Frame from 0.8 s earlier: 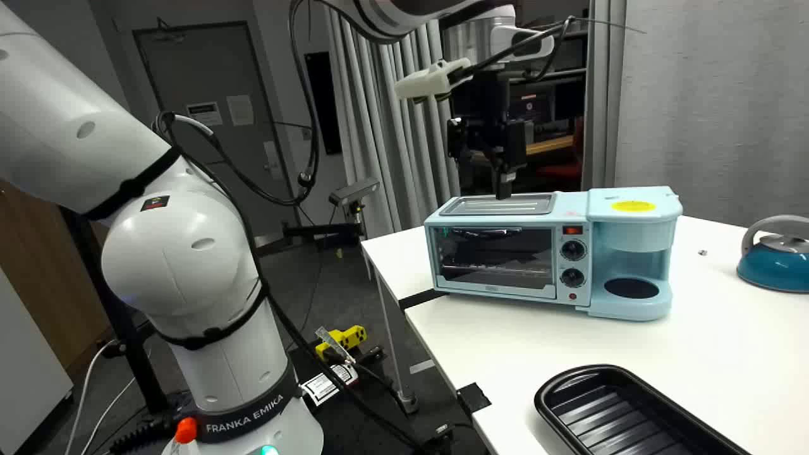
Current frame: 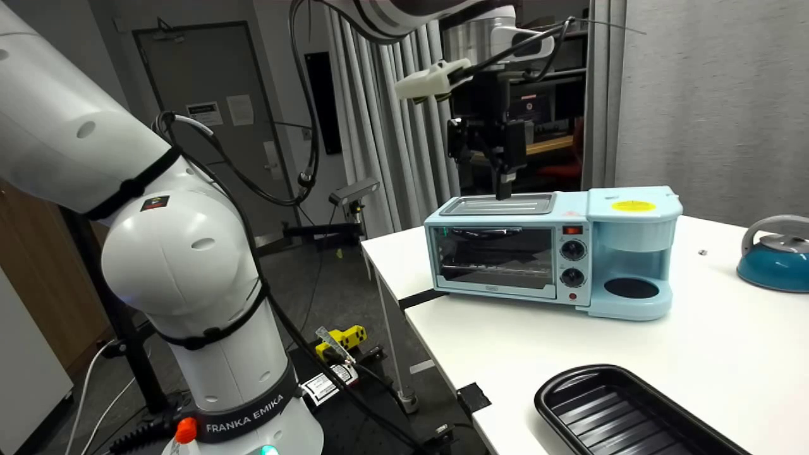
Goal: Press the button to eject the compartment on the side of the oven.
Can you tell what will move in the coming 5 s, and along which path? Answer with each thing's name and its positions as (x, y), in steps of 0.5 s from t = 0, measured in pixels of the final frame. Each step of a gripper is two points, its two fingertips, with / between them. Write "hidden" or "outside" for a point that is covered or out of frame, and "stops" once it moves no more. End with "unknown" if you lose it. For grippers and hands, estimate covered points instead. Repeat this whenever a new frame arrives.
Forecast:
gripper: (504, 197)/(469, 187) (504, 197)/(469, 187) (504, 197)/(469, 187) (524, 180)/(487, 173) (550, 172)/(511, 167) (574, 172)/(535, 168) (577, 174)/(538, 170) (582, 178)/(543, 173) (601, 177)/(561, 173) (607, 176)/(568, 172) (606, 182)/(579, 179)

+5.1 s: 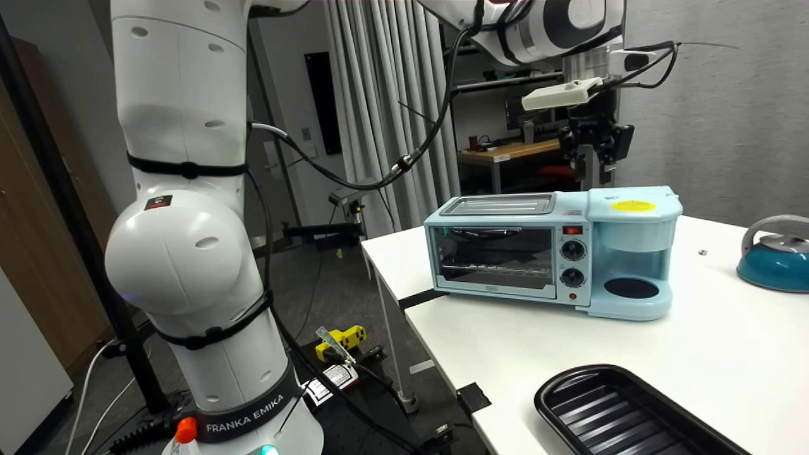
light blue round compartment: (633, 233) (633, 233) (633, 233) (633, 233) (633, 233) (644, 233) (670, 235) (680, 235) stops
gripper: (605, 183)/(582, 180) (599, 182)/(598, 182) (605, 184)/(605, 184) (608, 188)/(608, 188) (608, 193)/(607, 193) (608, 196)/(608, 196) (609, 198)/(609, 198) (609, 198)/(609, 198) (612, 195)/(612, 195) (627, 172)/(627, 172) (626, 130)/(623, 130)

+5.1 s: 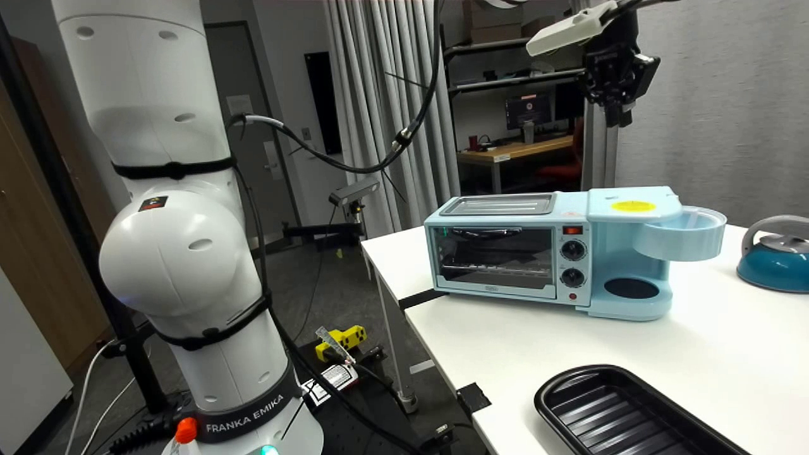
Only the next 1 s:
gripper: (626, 125)/(616, 125) (628, 112)/(589, 116) (628, 108)/(575, 114)

